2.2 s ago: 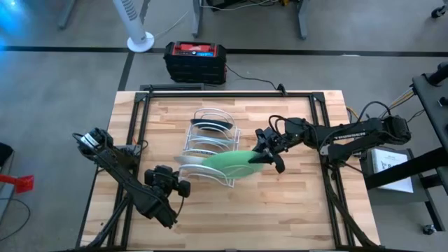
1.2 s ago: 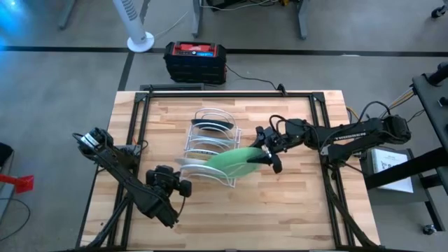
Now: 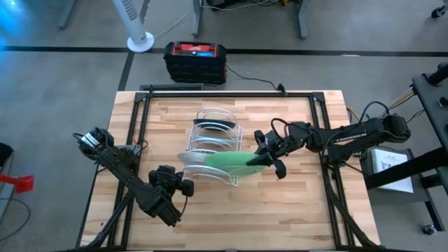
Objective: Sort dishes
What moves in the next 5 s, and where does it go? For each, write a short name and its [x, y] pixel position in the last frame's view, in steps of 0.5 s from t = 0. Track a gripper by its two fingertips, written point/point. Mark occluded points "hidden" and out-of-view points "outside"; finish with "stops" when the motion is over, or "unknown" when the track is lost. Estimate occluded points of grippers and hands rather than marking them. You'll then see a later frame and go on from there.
green plate: [236, 164] [230, 164] [224, 164] [220, 165] [218, 165] [216, 165] [216, 165] stops
robot's right gripper: [247, 162]/[247, 161] [240, 163]/[240, 162] [231, 166]/[231, 164] [232, 167]/[229, 159] [241, 164]/[239, 153] [256, 173]/[253, 163] [253, 188]/[251, 178] [240, 188]/[240, 179] [236, 187]/[237, 178] [230, 188]/[231, 178] [230, 182]/[230, 180]

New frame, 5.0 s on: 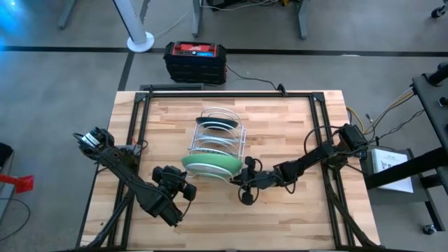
robot's left gripper: [187, 173]/[187, 173] [187, 173]/[187, 173] [187, 173]/[187, 173] [187, 173]/[187, 173] [187, 173]/[187, 173] [187, 173]/[187, 173] [188, 173]/[188, 173] [198, 198]/[198, 198] [186, 187]/[186, 187] [189, 184]/[189, 184] [189, 181]/[192, 184]
robot's right gripper: [230, 182]/[230, 180] [232, 179]/[232, 179] [239, 173]/[239, 173] [238, 171]/[238, 171] [236, 173]/[237, 169] [239, 173]/[240, 170] [238, 174]/[238, 174] [234, 180]/[234, 180] [229, 182]/[229, 182] [230, 185]/[230, 179] [232, 187]/[232, 177]

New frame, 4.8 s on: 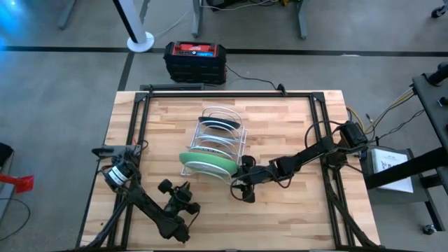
green plate: [209, 165] [207, 164] [206, 163] [204, 162] [204, 162] [204, 162] [204, 161] [205, 160] [205, 158] [200, 151] [196, 150]
dark teal plate: [219, 125] [219, 124] [220, 124] [220, 124] [220, 124] [220, 123] [220, 123] [221, 122] [224, 121] [229, 121] [230, 123]
blue striped plate: [213, 150] [212, 150] [211, 150] [211, 150] [211, 149] [211, 149] [211, 149] [211, 147] [212, 145] [210, 139] [208, 139]
yellow plate with white underside: [207, 163] hidden hidden hidden hidden hidden hidden hidden hidden hidden [197, 151]
robot's left gripper: [188, 182]/[189, 183] [191, 175]/[195, 179] [187, 173]/[190, 175] [182, 171]/[182, 171] [180, 169]/[180, 169] [180, 169]/[180, 169] [180, 168]/[180, 168] [176, 169]/[176, 169] [170, 173]/[170, 173] [186, 175]/[186, 175] [193, 175]/[193, 175]
robot's right gripper: [231, 186]/[231, 178] [235, 187]/[235, 177] [241, 185]/[242, 175] [252, 161]/[254, 152] [247, 123]/[250, 116] [242, 124]/[243, 115] [235, 120]/[236, 113] [235, 117]/[235, 116] [240, 116]/[240, 116] [244, 122]/[244, 122] [243, 130]/[243, 130]

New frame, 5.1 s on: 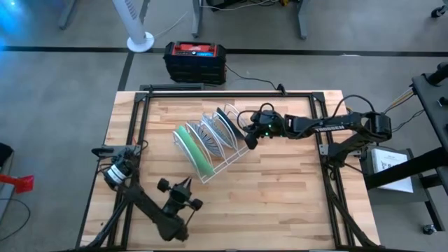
green plate: [195, 150] [195, 150] [195, 150] [195, 150] [192, 145] [188, 139] [184, 133] [181, 128] [180, 125] [179, 125] [177, 126]
white wire dish rack: [212, 142] [212, 142] [212, 142] [212, 142] [211, 140] [210, 138] [208, 136] [206, 132] stops
floral patterned plate: [218, 131] [218, 131] [218, 131] [218, 131] [218, 130] [217, 128] [216, 127] [214, 125] [213, 123] [212, 123] [210, 124]
blue striped plate: [207, 139] [207, 139] [207, 139] [207, 139] [205, 136] [203, 133] [201, 129] [198, 126] [198, 124] [197, 124] [194, 125]
yellow plate with white underside: [197, 151] [197, 151] [197, 151] [197, 151] [195, 146] [192, 141] [188, 135] [185, 131] [185, 129] stops
robot's left gripper: [190, 177]/[191, 178] [192, 175]/[200, 180] [195, 172]/[202, 176] [197, 170]/[200, 173] [193, 169]/[194, 169] [184, 160]/[185, 160] [179, 153]/[180, 153] [175, 148]/[176, 148] [174, 146]/[175, 146] [174, 147]/[175, 148] [173, 149]/[174, 150]
robot's right gripper: [243, 131]/[244, 131] [243, 132]/[243, 132] [243, 132]/[243, 132] [243, 132]/[243, 132] [243, 136]/[243, 136] [241, 142]/[241, 142] [238, 142]/[238, 142] [234, 139]/[234, 139] [234, 136]/[234, 136] [234, 137]/[235, 134] [233, 138]/[236, 133]

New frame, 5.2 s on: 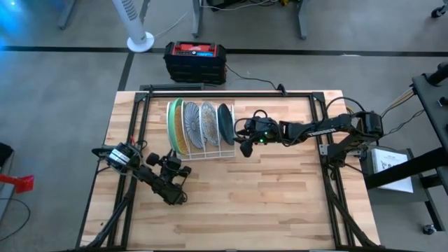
robot's left gripper: [173, 149]/[174, 150] [168, 149]/[175, 152] [175, 155]/[182, 161] [202, 142]/[207, 147] [203, 128]/[208, 135] [249, 172]/[249, 183] [262, 163]/[262, 173] [220, 145]/[222, 153] [183, 140]/[185, 148] [176, 134]/[179, 142] [175, 133]/[178, 140]
robot's right gripper: [234, 139]/[237, 133] [235, 140]/[238, 134] [239, 143]/[242, 136] [241, 151]/[241, 143] [251, 149]/[251, 145] [263, 150]/[262, 146] [274, 154]/[273, 151] [264, 145]/[264, 144] [274, 143]/[274, 142] [279, 143]/[279, 143] [292, 142]/[292, 141]

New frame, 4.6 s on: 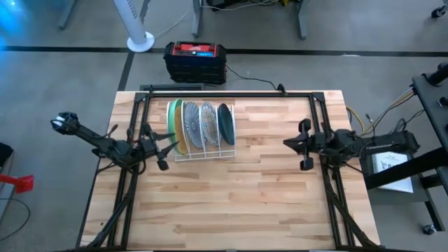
robot's left gripper: [176, 135]/[179, 142] [174, 132]/[177, 139] [168, 125]/[173, 131] [146, 106]/[152, 108] [127, 98]/[133, 98] [132, 100]/[138, 100] [134, 94]/[139, 94] [137, 92]/[142, 93] stops

